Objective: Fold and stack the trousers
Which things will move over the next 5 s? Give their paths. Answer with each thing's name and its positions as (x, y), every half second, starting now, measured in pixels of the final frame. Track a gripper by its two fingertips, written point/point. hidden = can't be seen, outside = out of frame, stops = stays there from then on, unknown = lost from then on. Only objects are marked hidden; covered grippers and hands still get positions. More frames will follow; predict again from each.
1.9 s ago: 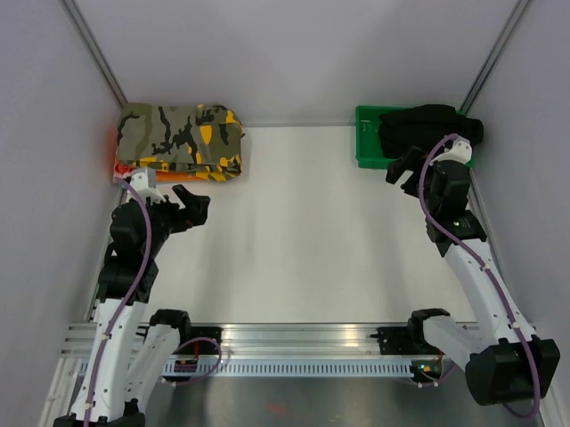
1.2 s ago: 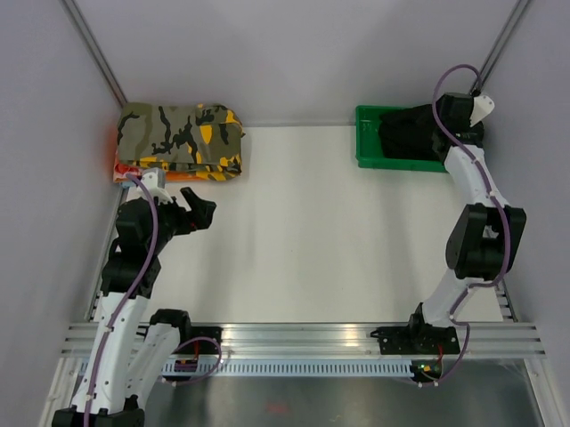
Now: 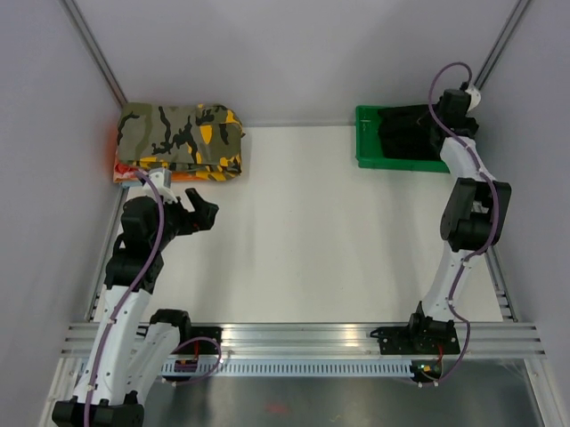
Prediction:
black trousers: (426, 133) (373, 119) (356, 192) (366, 197) (372, 199) (372, 199) (372, 199) (377, 185) (348, 207) (318, 260) (322, 256)
robot's left gripper: (188, 209)/(216, 206) (195, 208)/(222, 207) (193, 208)/(220, 206) (194, 208)/(221, 206) (195, 209)/(222, 206) (193, 208)/(220, 206) (194, 208)/(221, 206) (193, 208)/(221, 206) (193, 208)/(220, 207) (195, 212)/(221, 211) (230, 245)/(249, 238)
robot's right gripper: (424, 118)/(424, 118) (365, 77)/(365, 77) (317, 219)/(317, 219) (377, 210)/(379, 210) (372, 148)/(404, 156) (365, 149)/(392, 153) (381, 143)/(403, 148) (388, 127)/(388, 127) (299, 145)/(299, 145) (309, 240)/(314, 238) (319, 212)/(346, 206)

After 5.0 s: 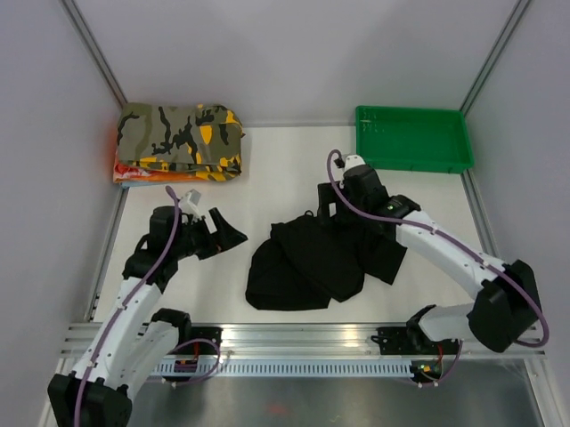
black trousers: (322, 256) (322, 256) (322, 256) (324, 251) (333, 256) (329, 251) (317, 240) (279, 232) (273, 235) (269, 237) (259, 235)
robot's left gripper: (227, 244)/(246, 237) (243, 254)/(264, 248) (232, 267)/(254, 260) (241, 265)/(262, 259) (251, 253)/(272, 249) (270, 260)/(274, 259) (253, 199)/(253, 199) (206, 187)/(206, 187) (202, 205)/(202, 205) (209, 211)/(209, 211) (182, 214)/(196, 208)
robot's right gripper: (318, 213)/(345, 207) (294, 238)/(318, 224) (289, 236)/(294, 232) (330, 206)/(330, 206) (409, 229)/(417, 232) (363, 208)/(395, 214) (337, 221)/(366, 224) (327, 229)/(354, 230) (325, 239)/(349, 243) (305, 252)/(305, 252) (250, 229)/(250, 229)

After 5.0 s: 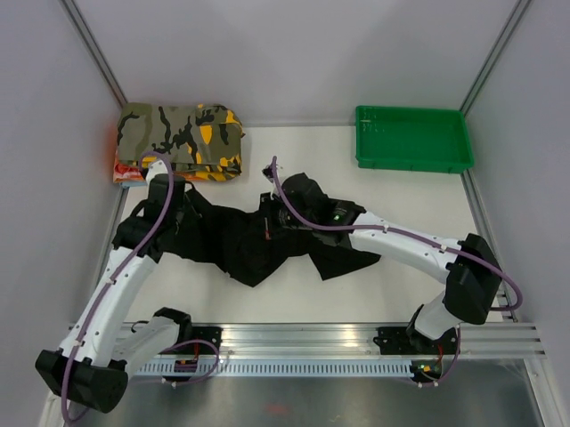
black trousers: (258, 235) (267, 232) (267, 232) (267, 232) (268, 232) (270, 234) (274, 238) (277, 239) (280, 239) (285, 240) (285, 241)
robot's left gripper: (187, 212)/(193, 209) (216, 192)/(241, 199) (248, 206)/(265, 216) (245, 205)/(265, 219) (259, 213)/(269, 223) (250, 223)/(250, 223) (253, 234)/(253, 234) (258, 236)/(258, 236) (249, 229)/(259, 237) (250, 226)/(265, 237) (256, 238)/(274, 243)
robot's right gripper: (249, 230)/(249, 230) (266, 196)/(266, 196) (264, 207)/(264, 207) (264, 207)/(264, 207) (265, 209)/(265, 209) (273, 193)/(297, 193) (263, 193)/(285, 196) (248, 206)/(261, 207) (266, 206)/(266, 206) (284, 188)/(284, 188) (311, 203)/(311, 203)

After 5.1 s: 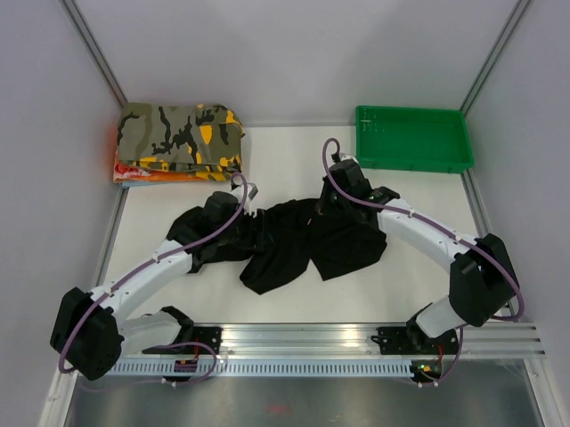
black trousers: (285, 241) (285, 241) (280, 236) (277, 237) (279, 185) (294, 193) (296, 215) (290, 230) (287, 231) stops
robot's left gripper: (255, 235)/(274, 239) (269, 232)/(270, 232) (241, 208)/(241, 208) (226, 214)/(226, 214) (325, 93)/(325, 93) (359, 125)/(359, 125) (189, 204)/(189, 204) (170, 242)/(170, 242) (174, 272)/(190, 245) (158, 227)/(178, 201) (174, 236)/(195, 217)
robot's right gripper: (315, 208)/(316, 208) (313, 209)/(320, 209) (286, 206)/(306, 210) (278, 200)/(301, 206) (338, 178)/(362, 188) (380, 175)/(403, 189) (344, 188)/(368, 197) (330, 211)/(354, 217) (321, 195)/(346, 200) (318, 180)/(342, 185) (318, 184)/(342, 189)

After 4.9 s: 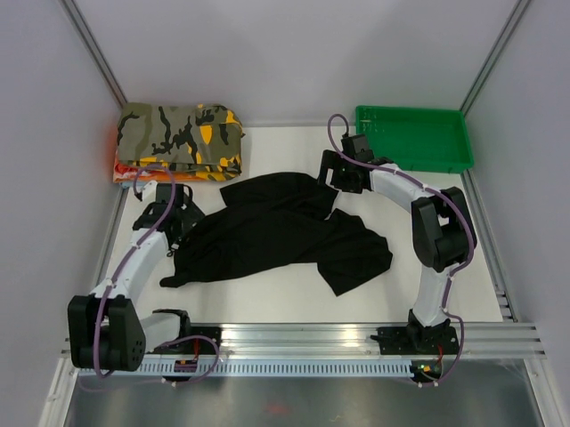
black trousers: (284, 233) (284, 233) (284, 233) (281, 233) (281, 227) (281, 224) (277, 223) (274, 222) (272, 222) (283, 206) (282, 204)
robot's left gripper: (173, 236)/(196, 216) (184, 235)/(203, 219) (190, 231)/(201, 222) (184, 227)/(184, 227) (168, 209)/(168, 209) (157, 210)/(157, 210) (133, 200)/(155, 180) (159, 250)/(178, 226) (180, 256)/(184, 248) (177, 241)/(177, 241) (168, 240)/(168, 240)
robot's right gripper: (318, 184)/(342, 189) (316, 186)/(339, 194) (316, 186)/(338, 194) (328, 193)/(328, 193) (351, 149)/(351, 149) (341, 176)/(370, 182) (358, 222)/(385, 230) (357, 244)/(382, 257) (358, 260)/(359, 260) (392, 188)/(396, 190) (394, 194)/(425, 206)

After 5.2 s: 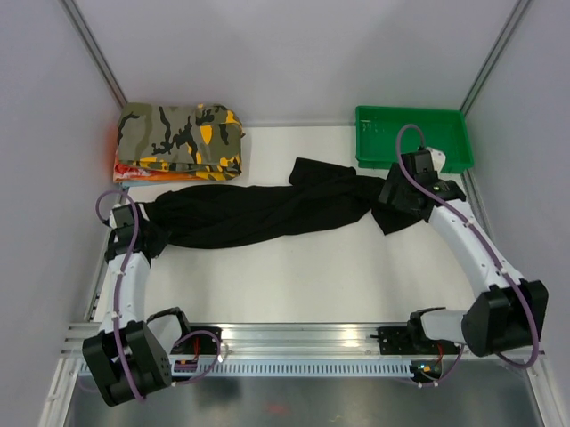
black trousers: (281, 206) (281, 206) (281, 206) (281, 206) (281, 206) (281, 206) (281, 205) (289, 203) (292, 212) (294, 222) (295, 227)
robot's left gripper: (166, 240)/(166, 240) (165, 242)/(165, 242) (166, 242)/(166, 242) (166, 241)/(166, 241) (166, 234)/(166, 234) (167, 232)/(167, 232) (167, 233)/(167, 233) (168, 225)/(168, 225) (169, 234)/(169, 233) (145, 223)/(167, 200) (185, 241)/(187, 238)
robot's right gripper: (387, 198)/(417, 209) (403, 185)/(423, 204) (400, 185)/(415, 205) (409, 195)/(409, 195) (427, 179)/(442, 198) (420, 197)/(431, 218) (422, 207)/(422, 207) (458, 156)/(458, 156) (469, 212)/(488, 232) (429, 175)/(453, 192) (370, 216)/(373, 217)

